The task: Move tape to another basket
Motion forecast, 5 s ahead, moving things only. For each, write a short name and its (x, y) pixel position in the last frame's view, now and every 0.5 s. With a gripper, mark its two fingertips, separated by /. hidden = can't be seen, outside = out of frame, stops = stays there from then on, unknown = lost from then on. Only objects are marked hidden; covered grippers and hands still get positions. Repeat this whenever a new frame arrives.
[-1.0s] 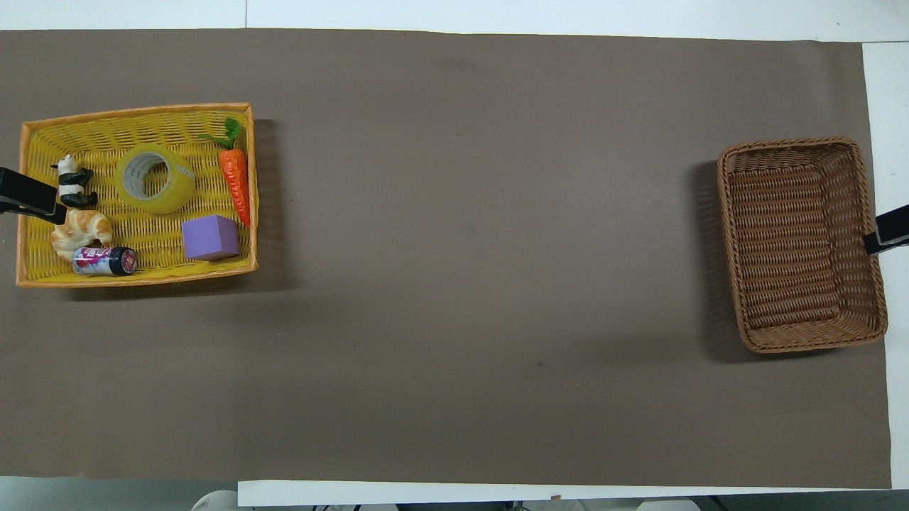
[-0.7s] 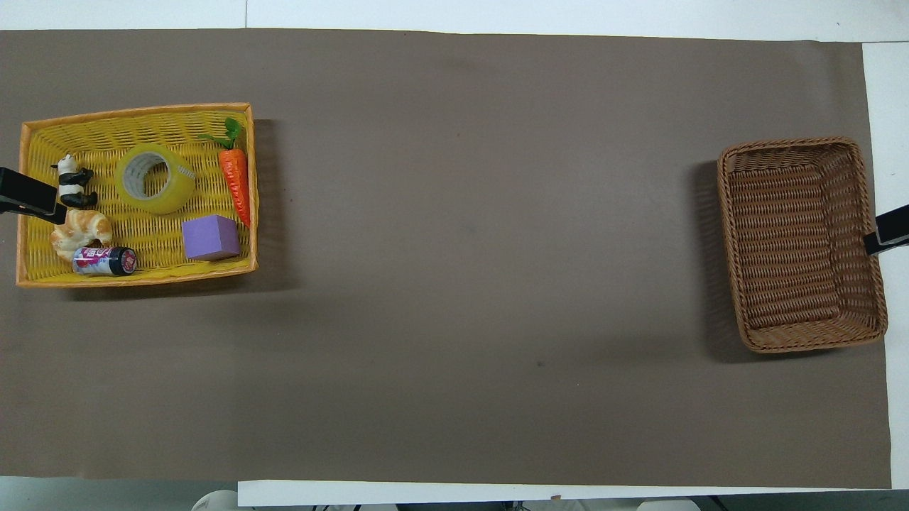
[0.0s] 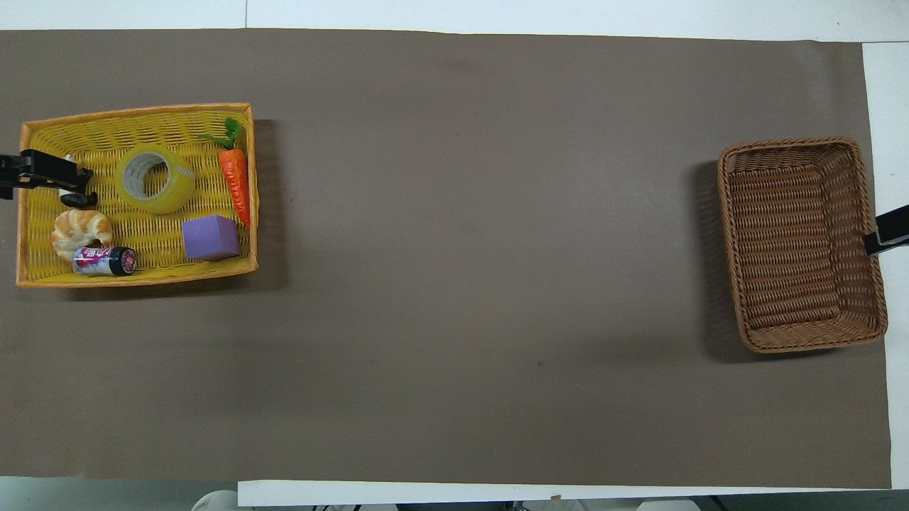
yellow tape roll: (155, 179) (155, 179) (155, 179) (160, 180) (247, 148) (389, 147) (415, 147) (418, 151) (417, 156) (416, 162) (415, 163)
robot's left gripper: (75, 186)/(7, 192) (134, 166)/(84, 173) (152, 181)/(119, 189) (147, 190)/(136, 193) (174, 140)/(164, 147) (405, 175)/(393, 181) (393, 162)/(381, 168) (400, 167)/(389, 173) (400, 172)/(388, 179) stops
robot's right gripper: outside/(874, 246) outside/(874, 246) outside/(874, 246) outside/(874, 246) outside/(874, 246) outside/(880, 247) (888, 216)/(832, 220) (632, 156)/(611, 133) (512, 155)/(491, 126) (471, 160)/(449, 131) (455, 169)/(431, 142)

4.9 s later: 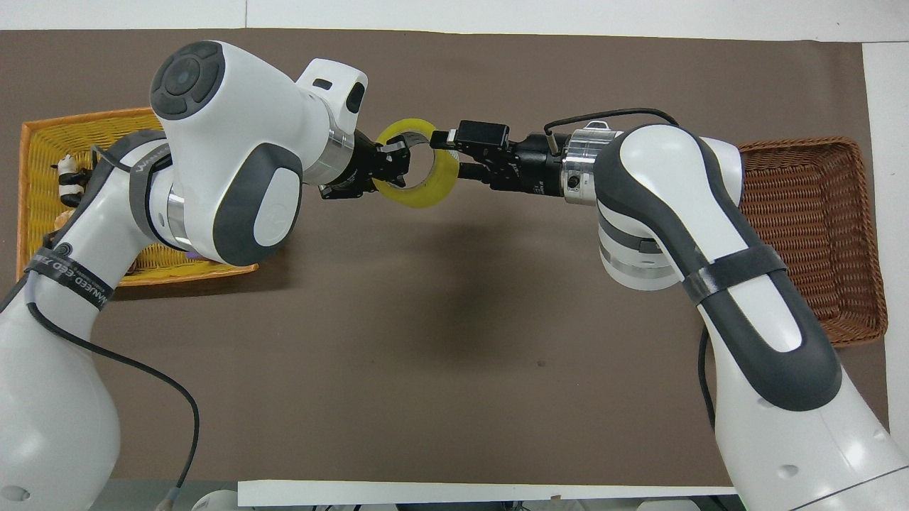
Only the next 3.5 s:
yellow tape roll: (415, 163) (414, 163) (434, 163) (542, 160) (711, 201) (809, 245) (794, 253) (794, 244)
robot's left gripper: (398, 178)/(386, 184) (397, 179)/(386, 185) (399, 178)/(384, 186) (304, 127)/(250, 164) (83, 142)/(25, 174) outside outside outside
robot's right gripper: (459, 167)/(435, 139) (445, 165)/(428, 148) (443, 164)/(428, 150) (499, 158)/(485, 144) (782, 199)/(780, 191) (830, 242)/(829, 243) (816, 244)/(815, 246) (836, 218)/(823, 226)

